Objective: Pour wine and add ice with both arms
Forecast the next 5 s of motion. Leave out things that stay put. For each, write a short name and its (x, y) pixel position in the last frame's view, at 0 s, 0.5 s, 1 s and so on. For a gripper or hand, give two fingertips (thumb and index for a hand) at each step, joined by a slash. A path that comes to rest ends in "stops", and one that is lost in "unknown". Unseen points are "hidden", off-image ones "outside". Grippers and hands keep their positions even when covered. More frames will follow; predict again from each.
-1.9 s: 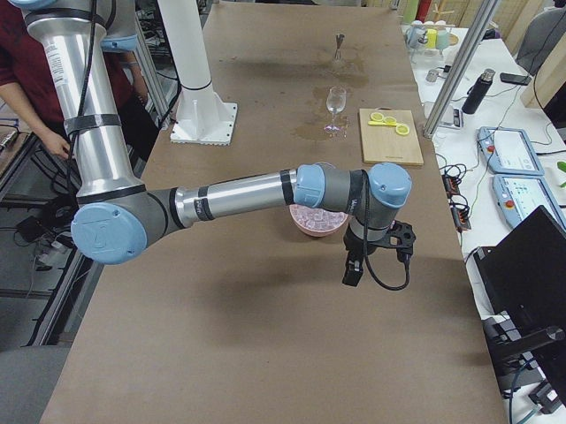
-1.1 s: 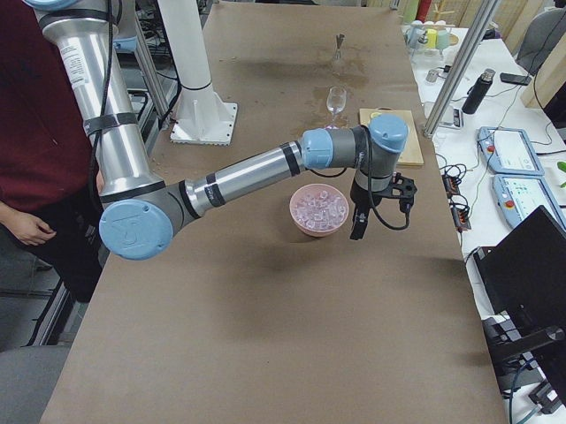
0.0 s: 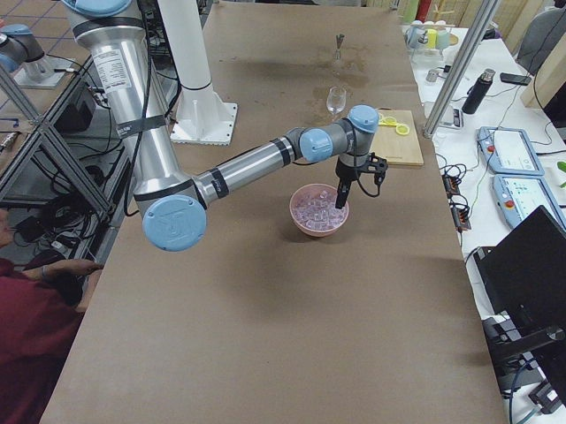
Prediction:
clear ice cube: (313, 224) (313, 224) (313, 224) (313, 224) (312, 225) (311, 225) (312, 226) (313, 225) (317, 221) (323, 217) (329, 214)
hand on the left: (92, 269)/(103, 267) (79, 296)/(88, 294) (81, 290)/(89, 284) (85, 280)/(91, 269) (89, 276)/(96, 263) (93, 279)/(103, 267) outside outside outside outside outside
hand on the right: (92, 276)/(101, 269) (79, 296)/(87, 292) (82, 287)/(89, 282) (86, 274)/(93, 268) (91, 273)/(98, 265) (95, 281)/(102, 272) (93, 274)/(102, 267) (91, 271)/(101, 264) (88, 271)/(97, 264) (89, 278)/(98, 271) (90, 285)/(98, 277)
robot's left gripper: outside outside (326, 4)/(324, 9) (329, 19)/(328, 24) (330, 29)/(328, 34) (332, 32)/(330, 38) (337, 32)/(335, 39) (336, 36)/(334, 44) stops
robot's right gripper: (342, 189)/(338, 209) (331, 200)/(326, 220) (323, 202)/(318, 219) (319, 206)/(314, 223) (315, 210)/(311, 225) (314, 213)/(309, 227) (314, 217)/(310, 228) (315, 218)/(312, 226) (318, 217)/(317, 221) (322, 215)/(320, 220) (330, 211)/(328, 216)

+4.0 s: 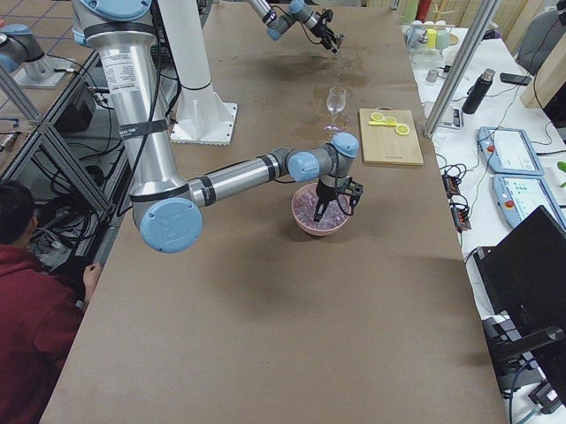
clear ice cube: (317, 221) (323, 217) (329, 214) (337, 209) (346, 200) (355, 190) (357, 186) (357, 184) stops
hand on the left: outside outside (75, 296)/(86, 291) (71, 299)/(80, 293) (68, 273)/(77, 268) (65, 246)/(74, 241) outside outside outside outside (71, 249)/(80, 242)
hand on the right: (88, 271)/(97, 264) (89, 278)/(98, 271) (90, 285)/(98, 278) (90, 287)/(97, 280) (91, 277)/(100, 271) (93, 267)/(102, 261) (90, 270)/(100, 264) (88, 277)/(97, 270) (88, 278)/(97, 271) (91, 274)/(100, 267) (97, 265)/(106, 257)
robot's right gripper: (318, 217)/(317, 221) (322, 215)/(320, 220) (330, 211)/(328, 216) (340, 205)/(338, 210) (353, 196)/(351, 201) (359, 185)/(357, 190) (360, 179)/(358, 184) stops

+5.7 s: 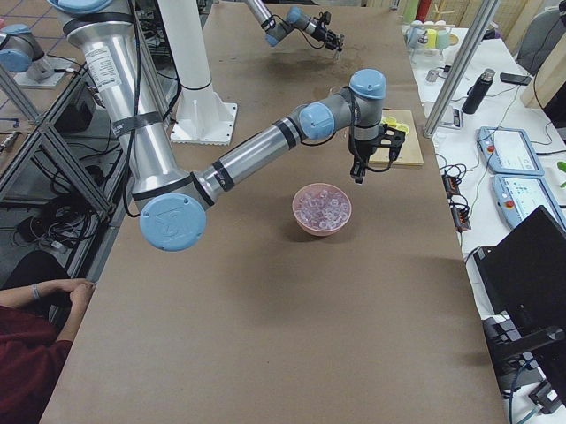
steel jigger: (339, 46) (339, 46) (339, 46) (341, 46) (346, 45) (350, 45) (358, 44) (352, 53) (346, 63) (341, 71) (341, 70)
robot's left gripper: (337, 42)/(337, 47) (338, 43)/(337, 47) (338, 44)/(338, 48) (338, 45)/(338, 47) (340, 45)/(340, 47) (350, 45)/(350, 47) (358, 44)/(358, 46) (351, 61)/(350, 63) (344, 72)/(343, 73) (339, 75)/(337, 78) (338, 75)/(335, 79)

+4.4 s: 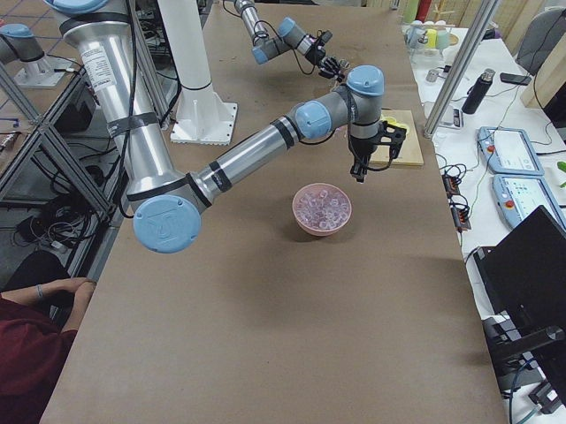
clear ice cube: (360, 181) (362, 177) (363, 174) (365, 170) (366, 162) (367, 153) (366, 143) (366, 132) (364, 122) (362, 114) (364, 109)
robot's right gripper: (363, 175)/(361, 181) (363, 174)/(361, 180) (365, 172)/(363, 178) (368, 164)/(366, 169) (370, 157)/(368, 163) (370, 148)/(368, 154) (368, 137)/(367, 142) (366, 128)/(366, 134) (365, 116)/(365, 122) (361, 108)/(361, 113) (362, 100)/(362, 106)

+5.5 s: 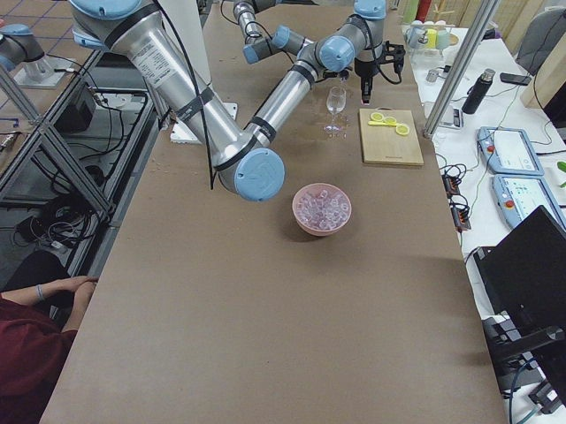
steel jigger: (340, 72) (338, 73) (337, 75) (337, 71) (339, 64) (341, 57) (341, 58) hidden hidden hidden hidden
clear ice cube: (365, 103) (370, 101) (375, 99) (375, 96) (370, 93) (364, 89) (354, 84) (347, 86) (341, 88) (339, 95) (338, 102)
robot's left gripper: (348, 66)/(345, 70) (346, 66)/(344, 70) (345, 66)/(343, 70) (344, 65)/(341, 69) (346, 57)/(344, 61) (346, 55)/(344, 60) (345, 55)/(343, 59) (341, 53)/(339, 56) (338, 40)/(336, 42) stops
robot's right gripper: (366, 98)/(366, 103) (374, 97)/(374, 102) (375, 96)/(375, 101) (379, 91)/(379, 96) (375, 87)/(375, 92) (365, 85)/(364, 89) (354, 81)/(353, 85) (346, 80)/(346, 84) (341, 87)/(341, 90) stops

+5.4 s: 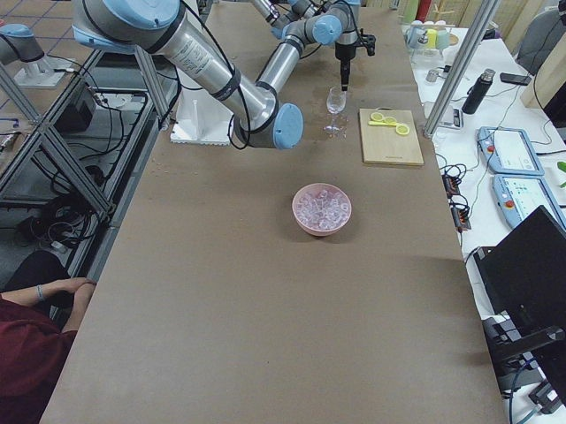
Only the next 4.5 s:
robot's right gripper: (346, 78)/(346, 92) (364, 95)/(365, 111) (373, 131)/(379, 152) (366, 189)/(372, 214) (353, 240)/(357, 270) (342, 263)/(343, 294) (339, 268)/(340, 299) stops

